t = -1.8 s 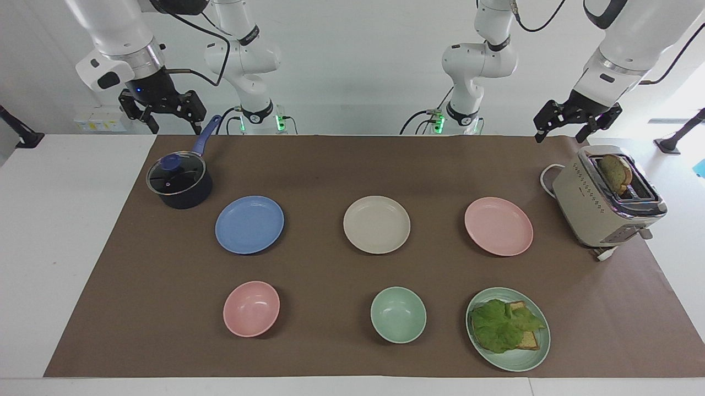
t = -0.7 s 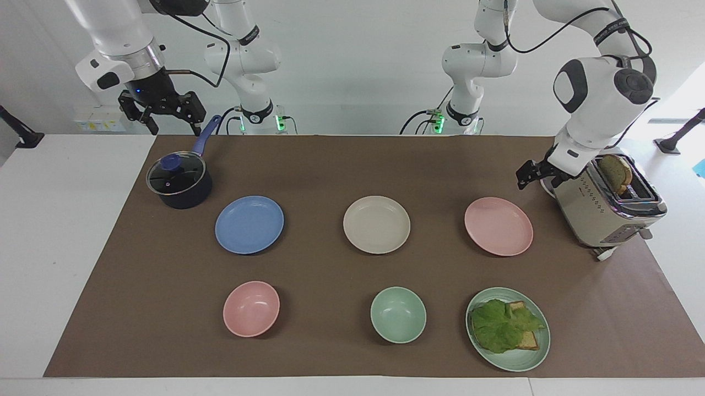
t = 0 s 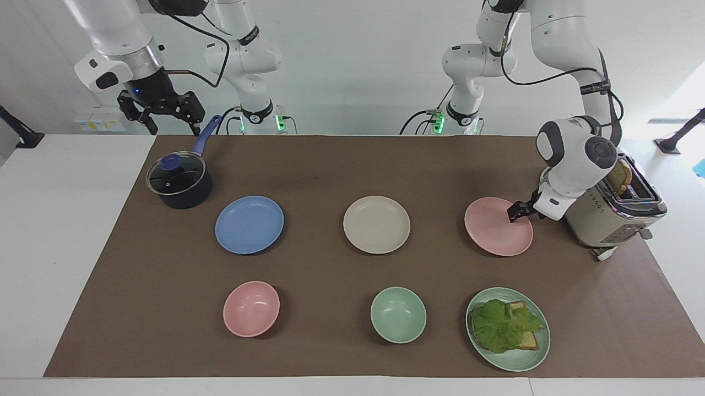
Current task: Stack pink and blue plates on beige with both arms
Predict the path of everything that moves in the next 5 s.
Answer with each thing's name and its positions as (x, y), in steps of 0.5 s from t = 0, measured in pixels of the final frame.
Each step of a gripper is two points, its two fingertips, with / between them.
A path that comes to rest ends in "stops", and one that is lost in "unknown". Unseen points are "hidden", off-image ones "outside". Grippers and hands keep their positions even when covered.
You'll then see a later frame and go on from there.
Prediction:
pink plate: (499, 227) (497, 227) (491, 220) (464, 213) (409, 213) (380, 219) stops
robot's left gripper: (513, 220)/(541, 216) (514, 219)/(528, 218) (520, 213)/(522, 213) (502, 205)/(503, 205) (438, 205)/(439, 205) (405, 212)/(406, 211) (396, 212)/(415, 211) (446, 202)/(473, 199) (511, 178)/(544, 175) (534, 162)/(571, 161) (533, 162)/(570, 161)
robot's right gripper: (156, 132)/(196, 133) (156, 132)/(196, 133) (154, 133)/(194, 135) (157, 134)/(195, 136) (157, 134)/(196, 136) (157, 134)/(195, 136) (156, 134)/(195, 136) (155, 142)/(194, 143) (169, 179)/(206, 179) (191, 227)/(224, 224) (199, 239)/(229, 235)

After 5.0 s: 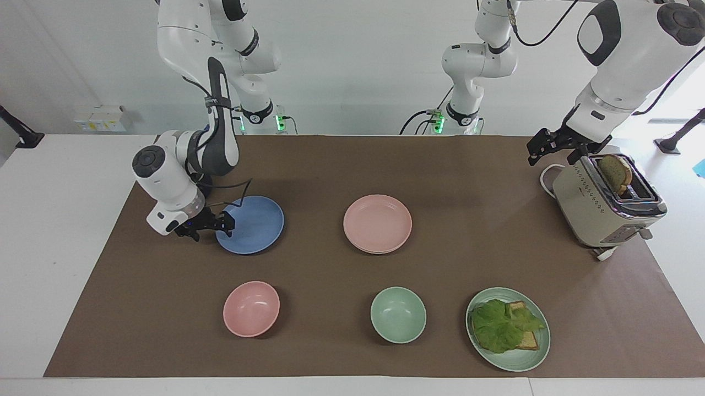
blue plate: (249, 224) (250, 227) (250, 226) (261, 208) (314, 206) (360, 209) (376, 215) (378, 219) stops
robot's right gripper: (198, 239)/(228, 235) (209, 239)/(224, 237) (214, 232)/(216, 232) (213, 208)/(215, 208) (279, 207)/(281, 206) (326, 208)/(327, 208) (344, 215)/(345, 215) (344, 218)/(345, 218) (335, 219)/(354, 218) (301, 223)/(333, 222) (254, 212)/(290, 212)

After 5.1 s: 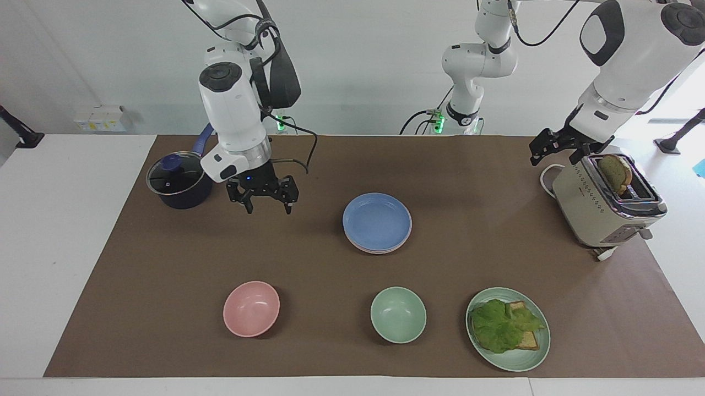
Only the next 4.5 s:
robot's right gripper: (251, 210)/(286, 211) (205, 187)/(242, 189) (168, 172)/(203, 176) (143, 139)/(182, 143) (149, 127)/(188, 130) (156, 125)/(195, 127) (158, 125)/(197, 126) (159, 125)/(198, 126) (157, 125)/(196, 127) (154, 121)/(194, 123)

